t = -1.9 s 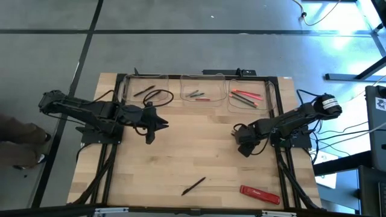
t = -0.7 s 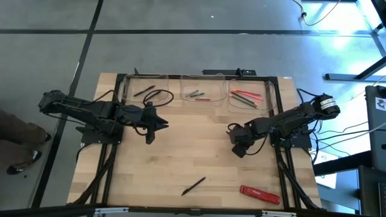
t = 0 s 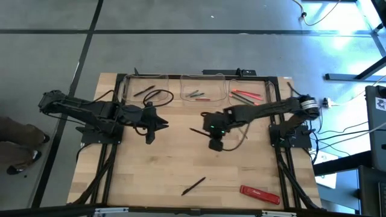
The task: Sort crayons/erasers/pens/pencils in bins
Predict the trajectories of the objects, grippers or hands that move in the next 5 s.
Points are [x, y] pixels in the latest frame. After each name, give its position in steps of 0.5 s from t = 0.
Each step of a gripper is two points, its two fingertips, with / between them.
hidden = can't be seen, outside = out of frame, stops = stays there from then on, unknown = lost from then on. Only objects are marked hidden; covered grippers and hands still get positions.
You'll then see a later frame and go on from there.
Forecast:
black pen: [202, 133] [185, 133] [174, 130] [174, 130] [174, 130] [174, 130] [174, 131] [174, 131] [174, 130] [160, 109] [151, 96]
robot's left gripper: [168, 123]/[168, 126] [166, 128]/[166, 131] [166, 128]/[166, 131] [164, 127]/[164, 130] [165, 129]/[165, 132] [166, 129]/[167, 132] [167, 129]/[168, 132] [167, 131]/[167, 132] [167, 131]/[167, 131] [156, 109]/[157, 109] [141, 95]/[141, 95]
robot's right gripper: [211, 137]/[211, 136] [193, 136]/[193, 134] [186, 132]/[186, 130] [185, 132]/[185, 130] [185, 132]/[185, 130] [185, 132]/[185, 130] [185, 132]/[185, 130] [184, 132]/[184, 130] [188, 134]/[187, 129] [195, 129]/[195, 123] [190, 127]/[190, 121]

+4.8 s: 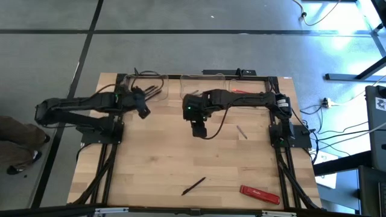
black pen: [151, 96] hidden hidden hidden [144, 93] stops
robot's left gripper: [143, 98]/[144, 98] [141, 95]/[142, 96] [143, 95]/[144, 96] [141, 93]/[144, 95] [151, 102]/[153, 104] [169, 121]/[169, 125] stops
robot's right gripper: [192, 127]/[192, 121] [188, 126]/[188, 120] [172, 118]/[173, 111] [173, 118]/[174, 111] [208, 111]/[210, 106] [232, 124]/[237, 120] [237, 131]/[241, 127] [238, 132]/[242, 128] [238, 131]/[240, 128] [238, 131]/[239, 130] [216, 115]/[217, 114]

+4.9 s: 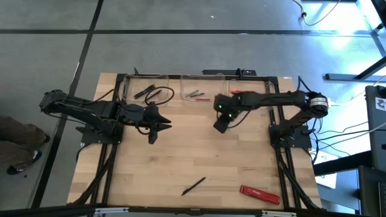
robot's left gripper: [171, 123]/[171, 126] [171, 121]/[172, 125] [170, 110]/[171, 114] [170, 110]/[171, 114] [170, 120]/[171, 124] [171, 140]/[171, 144] [169, 164]/[169, 168] [173, 177]/[174, 181] [183, 187]/[184, 191] [184, 189]/[186, 193] [186, 189]/[187, 193]
robot's right gripper: [221, 123]/[222, 123] [205, 87]/[206, 86] [208, 85]/[208, 84] [207, 86]/[209, 83] [210, 109]/[209, 105] [212, 140]/[210, 135] [219, 150]/[217, 145] [235, 164]/[231, 159] [251, 172]/[246, 167] [255, 175]/[250, 170] [254, 173]/[249, 168]

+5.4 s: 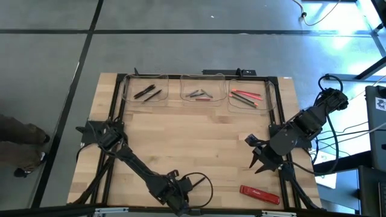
black pen: [194, 186] [194, 186] [194, 186] [195, 186] [199, 179] [197, 165] [180, 131] [165, 95] hidden [151, 93] [150, 93]
robot's left gripper: [186, 189]/[187, 193] [185, 189]/[186, 192] [185, 190]/[185, 192] [186, 191]/[186, 192] [190, 183]/[190, 183] [190, 173]/[190, 173] [172, 141]/[172, 141] [157, 105]/[157, 105] [146, 94]/[146, 94] [146, 93]/[146, 93] [147, 89]/[149, 91]
robot's right gripper: [255, 173]/[250, 168] [255, 173]/[250, 168] [255, 173]/[250, 168] [255, 173]/[250, 168] [256, 172]/[251, 168] [256, 172]/[251, 167] [252, 168]/[247, 163] [238, 146]/[236, 140] [237, 143]/[236, 137] stops

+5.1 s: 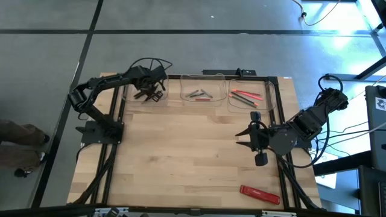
robot's left gripper: [147, 89]/[149, 91] [155, 94]/[155, 94] [161, 102]/[161, 102] [164, 111]/[164, 111] [155, 112]/[155, 112] [151, 114]/[151, 114] [153, 117]/[153, 117] stops
robot's right gripper: [236, 142]/[236, 136] [242, 124]/[242, 123] [252, 123]/[252, 123] [258, 129]/[258, 129] [264, 127]/[264, 127] [262, 126]/[262, 126] [252, 136]/[252, 136] [246, 127]/[246, 126] stops

